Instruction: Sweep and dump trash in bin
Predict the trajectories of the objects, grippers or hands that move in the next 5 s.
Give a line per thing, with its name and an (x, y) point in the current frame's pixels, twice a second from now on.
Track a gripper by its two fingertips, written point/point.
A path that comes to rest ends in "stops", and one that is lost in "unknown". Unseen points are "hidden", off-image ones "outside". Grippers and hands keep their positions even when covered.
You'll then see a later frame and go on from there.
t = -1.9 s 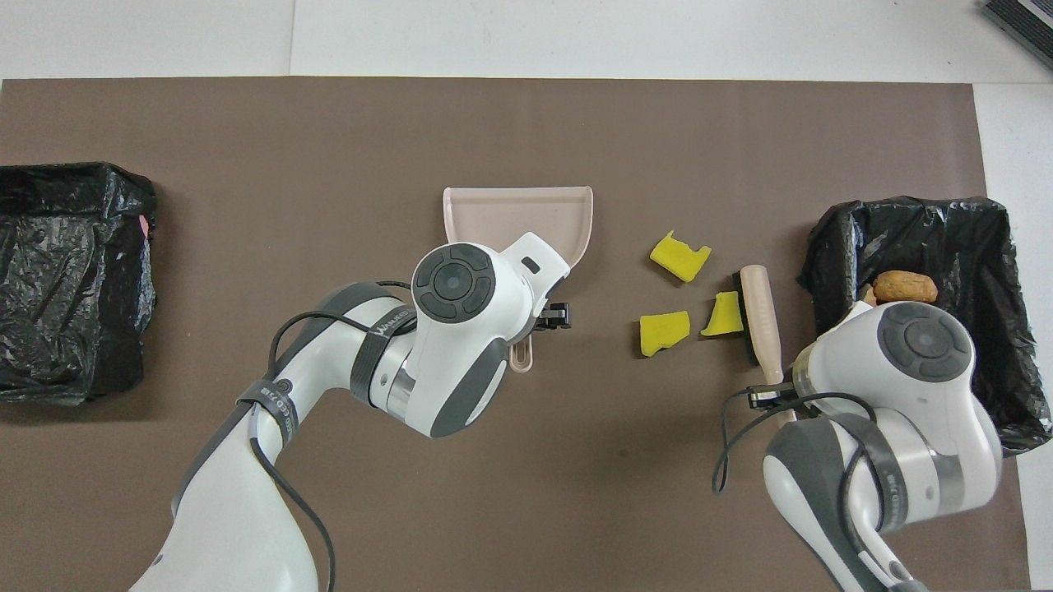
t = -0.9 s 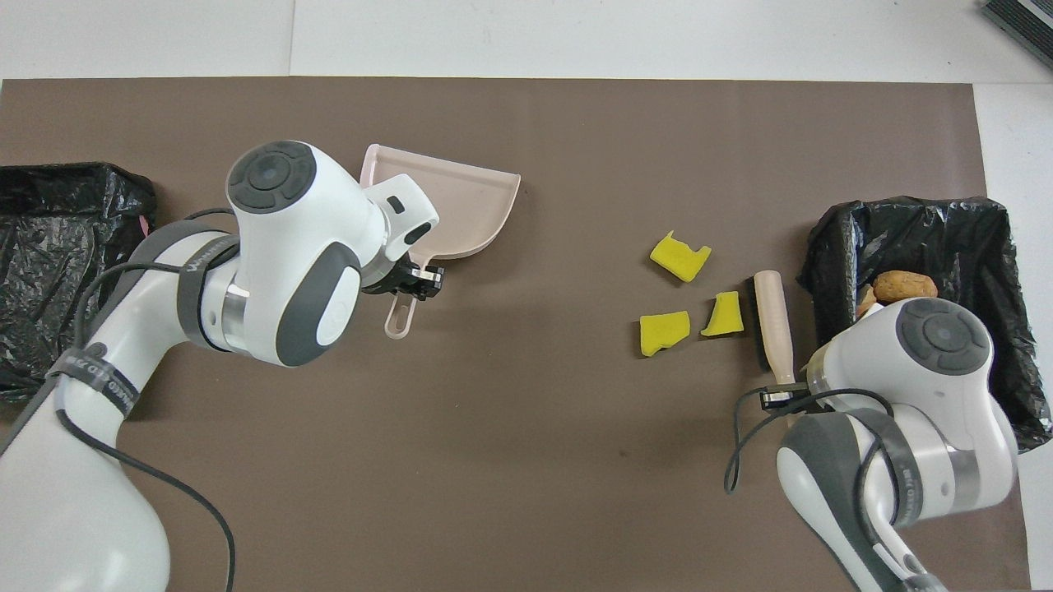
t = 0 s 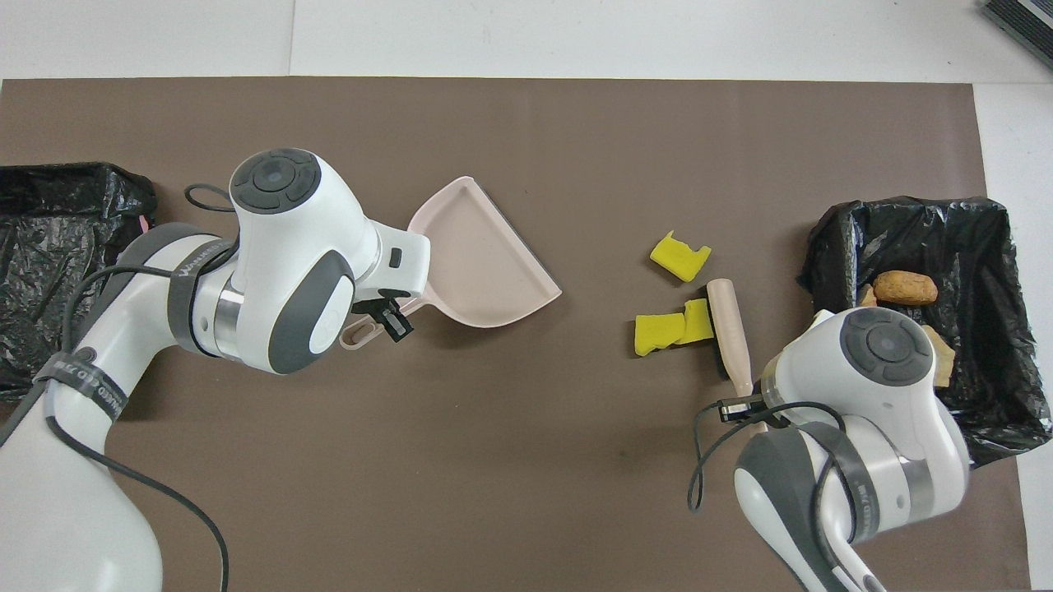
pink dustpan: (467, 263) (493, 316) (512, 342) (527, 349) (530, 350) (527, 350) (517, 321) (517, 305) (520, 292) (520, 289) (499, 279)
beige hand brush: (739, 368) (739, 368) (707, 373) (633, 383) (595, 364) (698, 334) (748, 312) (694, 325) (623, 344) (635, 358) (633, 399)
notched yellow-green sponge piece: (680, 257) (680, 257) (674, 258) (660, 261) (658, 261) (658, 261) (658, 261) (612, 281) (557, 304) (545, 312) (521, 305)
chunky yellow sponge piece: (658, 332) (658, 332) (617, 346) (521, 380) (510, 436) (510, 446) stops
small yellow sponge piece: (696, 321) (696, 321) (668, 325) (601, 336) (533, 336) (522, 335) (509, 308) (509, 291) (511, 277) (508, 273) (485, 265)
robot's left gripper: (397, 323)/(384, 308) (425, 376)/(418, 357) (440, 384)/(434, 365) (451, 392)/(445, 373) (451, 392)/(444, 373) (449, 392)/(443, 372) (438, 367)/(431, 348) (446, 338)/(438, 320) (445, 332)/(438, 314) (445, 332)/(438, 314) (430, 323)/(423, 304)
robot's right gripper: (760, 414)/(743, 416) (762, 419)/(745, 421) (757, 409)/(740, 411) (667, 425)/(651, 429) (597, 406)/(581, 409) (717, 377)/(699, 381) (782, 348)/(764, 351) (718, 358)/(702, 364) (643, 383)/(628, 389) (663, 400)/(647, 405) (652, 449)/(633, 452)

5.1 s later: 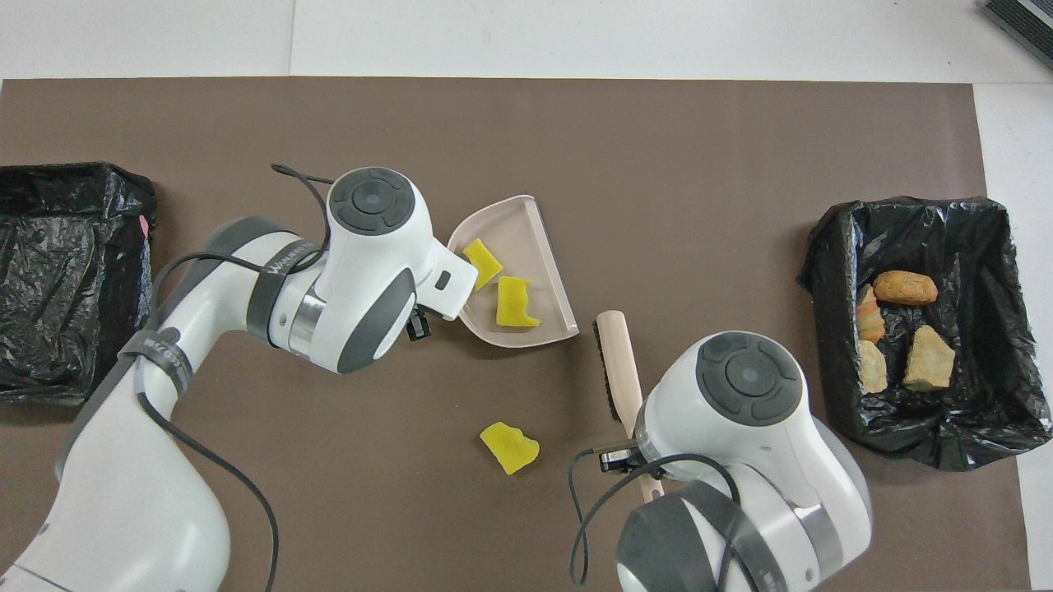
pink dustpan: (494, 276) (375, 262) (362, 301) (372, 330) (376, 335) (379, 333) (372, 330) (366, 330) (362, 331) (361, 331) (369, 336)
beige hand brush: (630, 408) (620, 477) (563, 526) (502, 518) (464, 469) (419, 444) (409, 422) (456, 418) (520, 414) (589, 404) (655, 360)
notched yellow-green sponge piece: (515, 303) (390, 291) (365, 329) (380, 357) (375, 362) (378, 362) (380, 355) (385, 350) (386, 350) (387, 351) (394, 356)
chunky yellow sponge piece: (510, 446) (510, 446) (510, 446) (500, 441) (454, 414) (423, 393) (418, 372) (464, 367) (524, 363) (584, 355) (630, 320)
small yellow sponge piece: (480, 263) (370, 242) (360, 274) (378, 301) (379, 304) (380, 303) (371, 301) (365, 302) (361, 304) (358, 307) (362, 313)
robot's left gripper: (415, 315)/(409, 297) (287, 275)/(286, 256) (268, 291)/(273, 272) (284, 317)/(290, 298) (287, 311)/(294, 291) (283, 311)/(290, 291) (274, 310)/(280, 290) (265, 325)/(269, 305) (269, 328)/(272, 308) (268, 340)/(269, 320) (276, 355)/(275, 335)
robot's right gripper: (653, 460)/(634, 463) (641, 535)/(622, 536) (560, 590)/(543, 585) (492, 569)/(477, 560) (467, 514)/(449, 511) (418, 491)/(400, 487) (391, 452)/(373, 446) (450, 463)/(431, 457) (522, 479)/(503, 474) (591, 454)/(573, 451) (674, 402)/(658, 402)

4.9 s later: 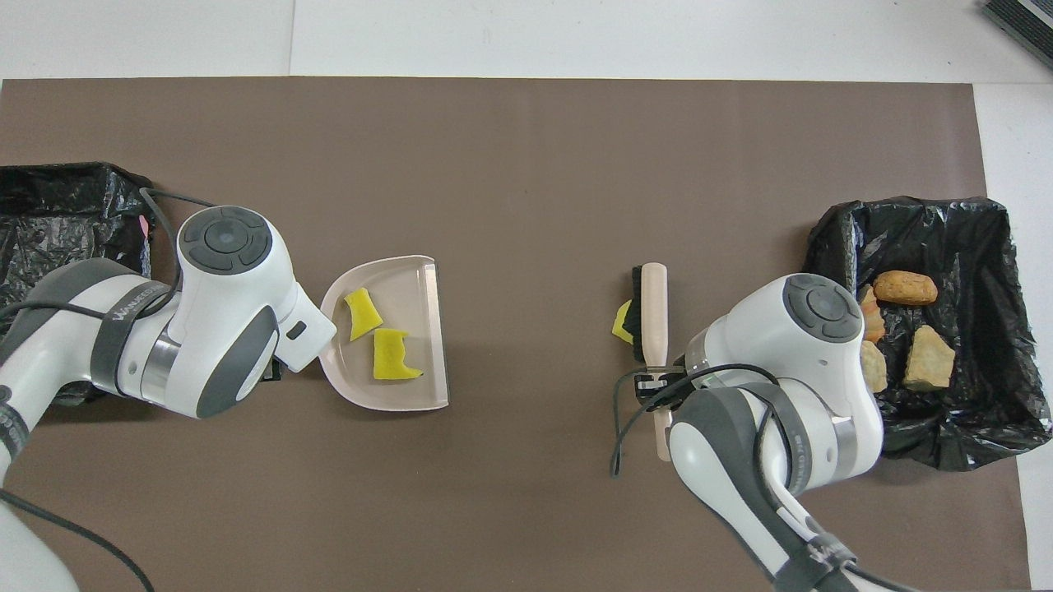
pink dustpan: (369, 335) (373, 339) (389, 339) stops
beige hand brush: (656, 362) (645, 347) (545, 353) (465, 386) (512, 394) (607, 379) (598, 377) (530, 378) (551, 352) (618, 338) (656, 349)
notched yellow-green sponge piece: (393, 355) (398, 359) (414, 359) (415, 359) (440, 363) (472, 362) stops
chunky yellow sponge piece: (630, 322) (627, 303) (527, 305) (454, 334) (497, 348) (594, 336) (601, 325) (555, 320) (542, 310) (548, 299) (548, 299)
robot's left gripper: (274, 353)/(274, 333) (279, 360)/(278, 340) (299, 364)/(296, 344) stops
robot's right gripper: (666, 405)/(649, 404) (656, 391)/(640, 392) (551, 399)/(534, 400) (475, 430)/(459, 432) (521, 447)/(504, 448) (641, 420)/(624, 422) (620, 421)/(604, 425) (533, 427)/(517, 430) (565, 397)/(547, 398) (650, 396)/(632, 398) (688, 401)/(671, 403)

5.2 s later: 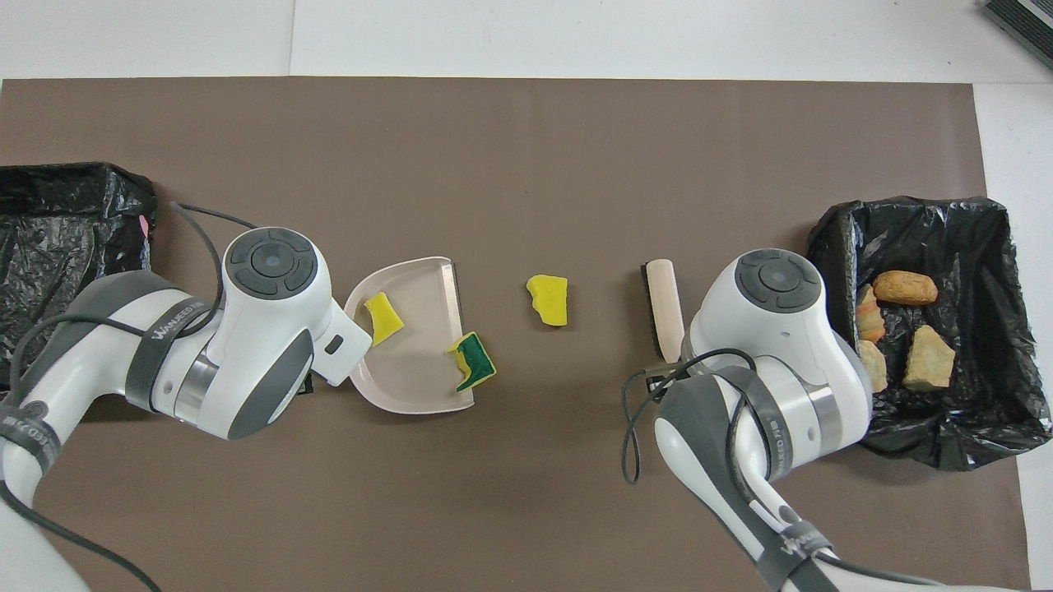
pink dustpan: (392, 339) (392, 339) (392, 339) (392, 339) (392, 339) (392, 339) (392, 339) (392, 339) (392, 339) (388, 335) (365, 315)
beige hand brush: (673, 354) (625, 363) (535, 376) (463, 390) (460, 393) (512, 393) (529, 439) (488, 503) (481, 513) stops
notched yellow-green sponge piece: (472, 362) (472, 362) (457, 364) (427, 371) (400, 379) (401, 378) (401, 378) (402, 378) (403, 377) (400, 373) (382, 354)
chunky yellow sponge piece: (548, 299) (548, 299) (491, 303) (434, 309) (401, 312) (401, 312) (401, 312) (402, 312) (403, 311) (400, 307) (379, 286)
small yellow sponge piece: (382, 317) (382, 317) (382, 317) (380, 331) (377, 349) (377, 349) (377, 349) (377, 348) (377, 347) (373, 344) (353, 325)
robot's left gripper: (300, 364)/(297, 344) (300, 364)/(297, 344) (300, 364)/(297, 344) (300, 364)/(297, 344) (300, 364)/(297, 344) (300, 364)/(297, 344) (300, 364)/(297, 343) (300, 363)/(297, 343) (300, 362)/(297, 342) (300, 361)/(298, 340) (280, 349)/(278, 329)
robot's right gripper: (693, 400)/(677, 403) (643, 407)/(627, 411) (555, 415)/(539, 419) (461, 438)/(444, 438) (451, 444)/(433, 442) (543, 434)/(525, 432) (539, 502)/(520, 502) (504, 563)/(486, 564) (514, 559)/(479, 560) (535, 544)/(468, 544) (618, 463)/(544, 469)

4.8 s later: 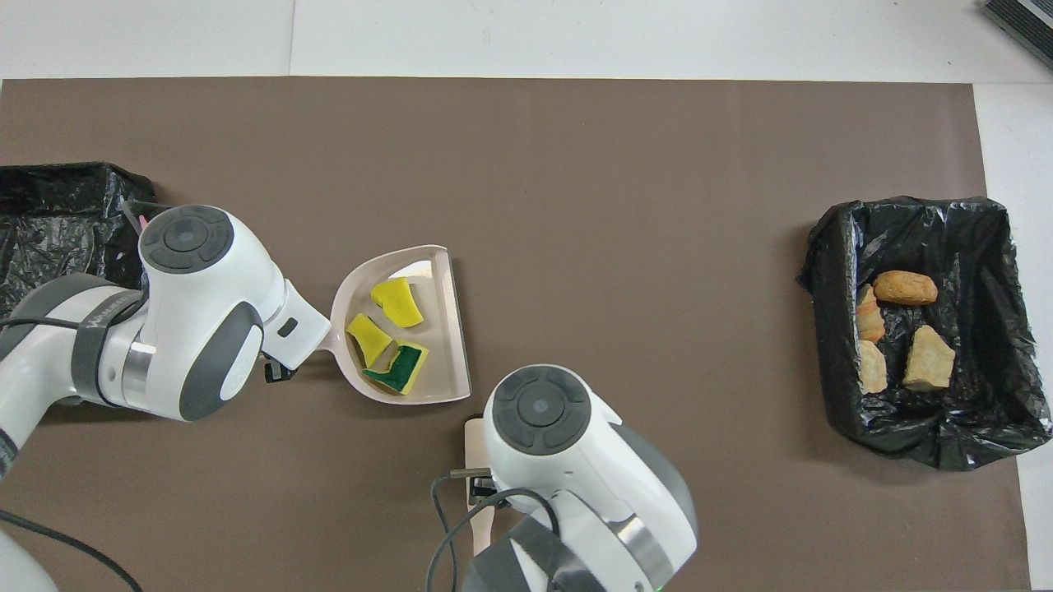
pink dustpan: (382, 331) (341, 293) (253, 228) (92, 226) hidden hidden hidden hidden hidden hidden hidden
notched yellow-green sponge piece: (397, 368) (360, 334) (281, 275) (121, 276) hidden hidden hidden hidden (36, 288) stops
chunky yellow sponge piece: (397, 301) (352, 265) (263, 200) (94, 198) hidden hidden hidden hidden (10, 212) (31, 204) (31, 204)
small yellow sponge piece: (369, 339) (329, 306) (244, 251) (76, 256) hidden hidden hidden hidden hidden hidden hidden
robot's left gripper: (293, 354)/(291, 334) (250, 326)/(248, 307) (166, 279)/(161, 259) outside outside outside outside outside outside outside outside
robot's right gripper: (570, 502)/(500, 503) (671, 420)/(594, 429) (759, 370)/(679, 383) (820, 348)/(739, 363) (885, 333)/(803, 347) (975, 320)/(884, 329) (1007, 313)/(913, 309) (969, 318)/(878, 305) stops

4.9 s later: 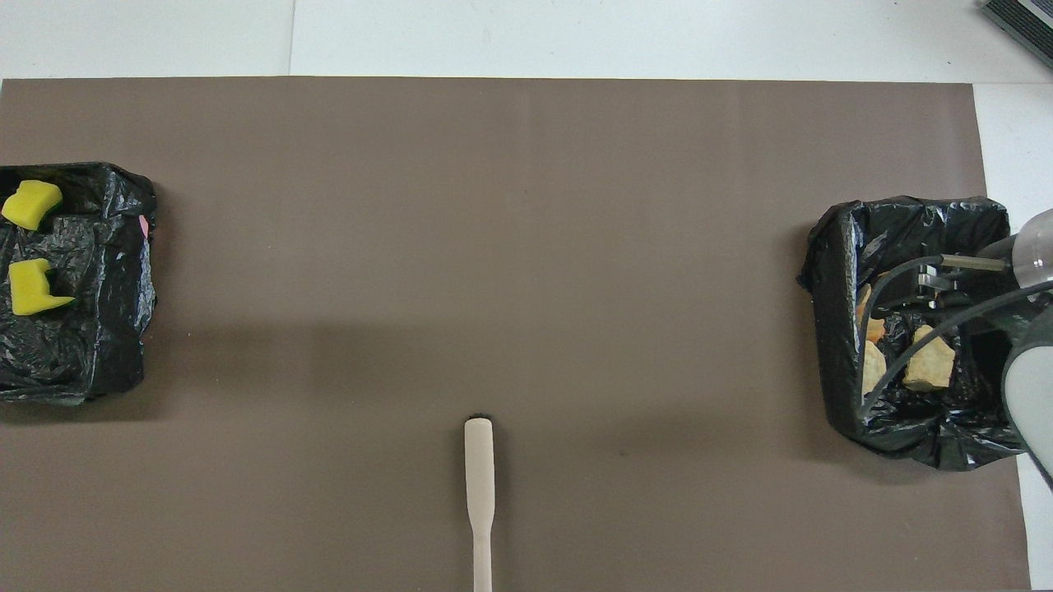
pink dustpan: hidden hidden hidden (33, 270) (153, 281) (284, 286) (392, 283) (488, 282) (494, 283) stops
robot's left gripper: outside outside outside outside (29, 350)/(15, 330) (232, 381)/(209, 371) (435, 377)/(413, 373) (492, 364)/(471, 364) (490, 366)/(470, 363) (497, 365)/(459, 360) (476, 340)/(414, 336)
robot's right gripper: (970, 321)/(878, 308) (970, 321)/(878, 308) (970, 321)/(878, 308) (970, 321)/(878, 308) (970, 321)/(878, 308) (970, 321)/(879, 308) (971, 325)/(880, 312) (987, 311)/(894, 302) (987, 293)/(894, 284) (988, 292)/(895, 283) (1001, 295)/(905, 286)

